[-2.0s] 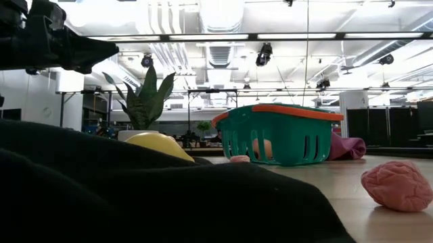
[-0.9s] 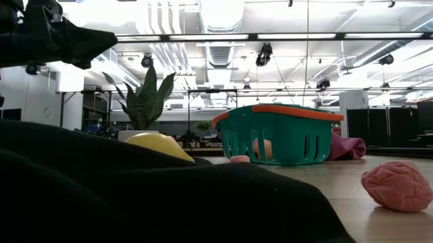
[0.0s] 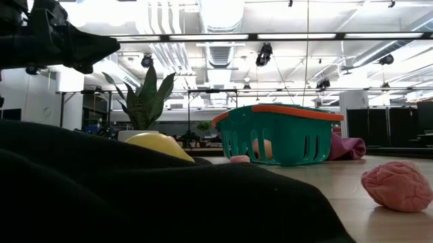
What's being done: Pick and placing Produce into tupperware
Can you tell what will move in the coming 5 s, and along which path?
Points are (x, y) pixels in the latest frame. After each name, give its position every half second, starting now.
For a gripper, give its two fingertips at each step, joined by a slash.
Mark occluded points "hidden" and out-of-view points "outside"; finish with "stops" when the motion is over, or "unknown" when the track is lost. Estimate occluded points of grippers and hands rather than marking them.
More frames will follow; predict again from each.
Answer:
small reddish toy food: hidden hidden hidden hidden hidden hidden hidden hidden (430, 73) (386, 61) (337, 58)
robot's right gripper: outside outside outside outside outside outside outside outside outside (371, 82)/(370, 81) (334, 37)/(333, 37)

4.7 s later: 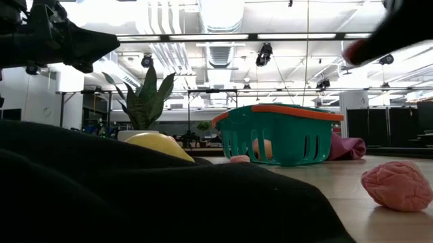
small reddish toy food: (356, 53) (324, 61) (292, 70) (267, 92) hidden hidden hidden hidden hidden hidden hidden
robot's left gripper: (119, 45)/(117, 42) (119, 46)/(117, 43) (119, 46)/(117, 43) (119, 47)/(117, 44) (120, 49)/(118, 46) (123, 57)/(121, 55) (123, 53)/(120, 50) (123, 54)/(121, 51) (123, 51)/(120, 48) stops
robot's right gripper: (350, 60)/(350, 60) (317, 34)/(316, 36) (283, 67)/(283, 68) (267, 97)/(268, 97) (255, 124)/(256, 123) (263, 123)/(265, 122) (263, 121)/(267, 119) (267, 62)/(267, 67) outside outside/(342, 23) outside/(357, 133)

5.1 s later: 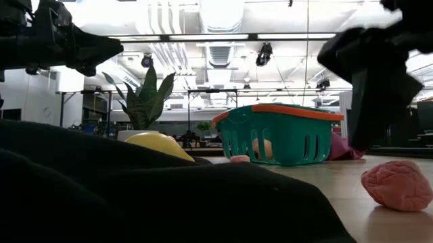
wrinkled pink toy food: (397, 186) (397, 186) (397, 186) (384, 182) (346, 129) (307, 77) (290, 65) hidden hidden hidden hidden
robot's right gripper: outside/(357, 150) outside/(358, 187) (406, 210)/(348, 185) (379, 198)/(364, 192) (296, 54)/(293, 55) (285, 32)/(283, 33) (277, 89)/(277, 89) (266, 117)/(267, 117) (267, 127)/(268, 126) (264, 126)/(266, 123) (257, 115)/(258, 115)

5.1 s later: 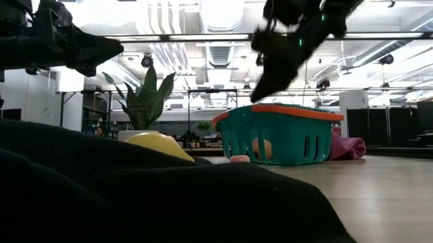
robot's right gripper: (250, 98)/(252, 101) outside/(231, 2) (247, 38)/(238, 57) (240, 114)/(238, 118) (235, 142)/(236, 139) (231, 108)/(233, 111) (231, 94)/(243, 103) (237, 120)/(252, 124) (223, 146)/(243, 138) (228, 168)/(247, 159) (237, 167)/(242, 164)

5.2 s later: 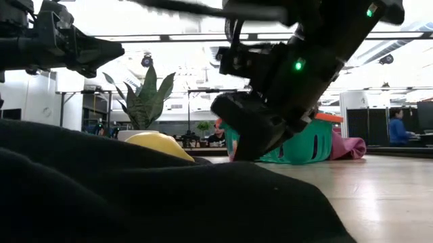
flat round pink toy food: (239, 158) (252, 71) (269, 31) (284, 65) (282, 90) hidden (272, 151) stops
robot's right gripper: (239, 161)/(240, 160) (240, 70)/(240, 70) (270, 24)/(270, 25) (284, 69)/(284, 69) (276, 103)/(276, 103) (267, 125)/(267, 125) (260, 121)/(263, 121) (251, 42)/(253, 56) outside outside (165, 41)/(162, 74)

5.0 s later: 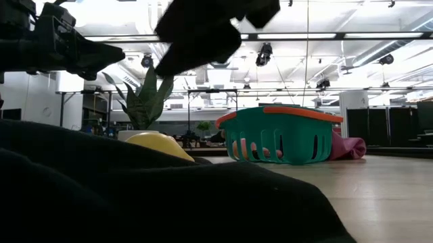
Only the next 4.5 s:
yellow lemon: (155, 158) (155, 158) (155, 158) (155, 158) (155, 158) (153, 157) (153, 157) (148, 139) (140, 92) (138, 68)
robot's right gripper: (165, 41)/(162, 74) (149, 131)/(152, 133) (149, 142)/(152, 140) (152, 152)/(154, 149) (148, 155)/(153, 152) (142, 180)/(148, 172) (143, 177)/(148, 171) (141, 163)/(146, 159) (132, 86)/(137, 97) (131, 75)/(136, 88)

